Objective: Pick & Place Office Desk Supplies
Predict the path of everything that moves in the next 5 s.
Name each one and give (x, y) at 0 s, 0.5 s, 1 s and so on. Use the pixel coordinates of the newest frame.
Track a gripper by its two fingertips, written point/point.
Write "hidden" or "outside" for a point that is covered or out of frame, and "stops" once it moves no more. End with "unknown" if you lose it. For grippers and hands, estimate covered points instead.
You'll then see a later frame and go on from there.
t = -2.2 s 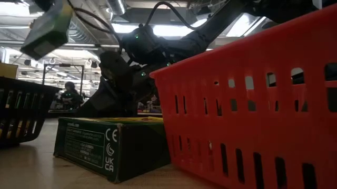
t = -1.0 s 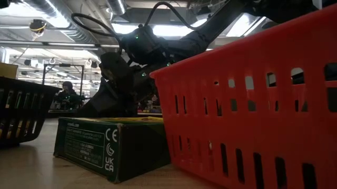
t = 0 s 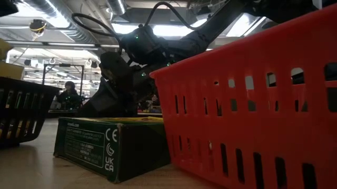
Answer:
green and yellow crayon box: (0, 60) (1, 86) (1, 91) (2, 97) (2, 98) (2, 98) (2, 98) (2, 98) (2, 98) (2, 98) (8, 98)
green and yellow crayon box: (7, 98) (16, 99) (17, 100) (19, 101) (19, 101) (19, 101) (19, 101) (19, 101) (22, 101) (26, 102) (30, 101)
robot's left gripper: outside outside outside (16, 40)/(2, 36) outside outside outside outside outside outside outside
robot's right gripper: (76, 108)/(78, 113) (75, 107)/(78, 113) (75, 107)/(78, 112) (75, 107)/(78, 112) (75, 107)/(78, 112) (75, 108)/(78, 112) (69, 99)/(72, 105) (65, 97)/(68, 100) (65, 103)/(65, 104) (61, 101)/(61, 101) (54, 93)/(54, 93)

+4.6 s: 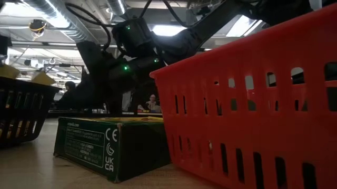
green and yellow crayon box: (2, 98) (9, 99) (15, 100) (12, 100) (9, 99) stops
robot's left gripper: outside outside outside outside (2, 10)/outside (78, 9)/outside (105, 74)/(104, 74) (136, 81)/(136, 81) (126, 79)/(126, 79) stops
robot's right gripper: (57, 97)/(57, 97) (53, 93)/(53, 93) (52, 94)/(52, 94) (58, 99)/(58, 100) (69, 108)/(69, 109) (80, 113)/(83, 115) (93, 101)/(94, 102) (118, 63)/(119, 64) (114, 23)/(114, 24) (114, 23)/(114, 24) outside/(107, 0)

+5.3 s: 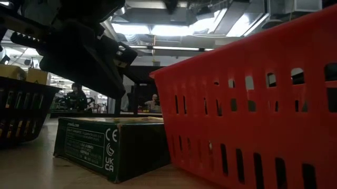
green and yellow crayon box: (120, 144) (120, 144) (120, 144) (120, 144) (121, 142) (122, 139) (119, 133) (114, 122) (98, 106) (103, 107) (103, 107)
robot's left gripper: (124, 82)/(124, 82) (127, 82)/(127, 82) (138, 82)/(138, 82) (152, 75)/(152, 75) (143, 111)/(143, 111) (143, 99)/(143, 99) (140, 101)/(140, 101) (127, 115)/(126, 115) (110, 130)/(110, 130) (112, 129)/(112, 129) (115, 92)/(115, 92)

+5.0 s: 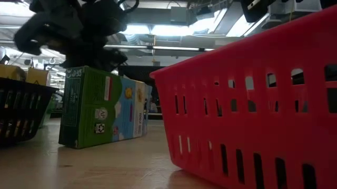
green and yellow crayon box: (103, 107) (103, 107) (103, 107) (103, 107) (103, 107) (103, 107) (103, 107) (103, 107) (88, 107) (84, 107) (84, 107)
robot's left gripper: (115, 92)/(115, 92) (133, 82)/(131, 78) (142, 63)/(142, 53) (137, 52)/(143, 45) (145, 54)/(156, 38) (138, 79)/(153, 66) (143, 90)/(157, 78) (143, 88)/(157, 74) (158, 97)/(172, 87) (141, 93)/(155, 85) (122, 105)/(138, 99)
robot's right gripper: outside outside outside outside outside/(221, 0) (226, 1)/(224, 4) outside outside outside/(224, 2) (230, 8)/(227, 11) (232, 9)/(228, 12)

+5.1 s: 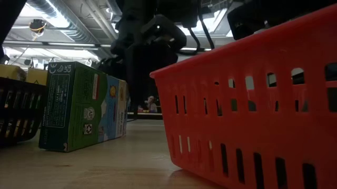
green and yellow crayon box: (84, 107) (84, 107) (87, 107) (94, 101) (112, 75) (112, 5) (47, 8) (56, 1) hidden hidden hidden
robot's left gripper: (120, 106)/(136, 100) (117, 105)/(127, 100) (129, 105)/(137, 101) (134, 105)/(135, 105) (149, 59)/(149, 59) outside outside outside outside outside outside
robot's right gripper: (232, 11)/(228, 14) (233, 12)/(229, 15) (233, 12)/(229, 15) (233, 11)/(229, 15) (233, 13)/(229, 16) (232, 13)/(229, 17) (232, 13)/(229, 17) (232, 13)/(229, 17) (222, 22)/(220, 25) (220, 17)/(218, 21) (212, 12)/(211, 17)

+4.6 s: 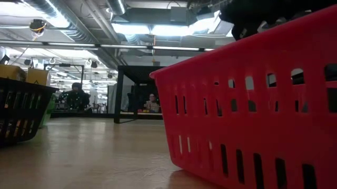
green and yellow crayon box: hidden hidden hidden hidden (1, 4) (2, 5) (4, 6) (34, 11) (52, 13) (65, 16) (74, 14)
robot's right gripper: (218, 12)/(217, 16) (211, 14)/(211, 18) (206, 24)/(206, 28) (203, 34)/(204, 38) (200, 19)/(200, 23) outside outside outside outside outside/(89, 6) outside/(88, 16)

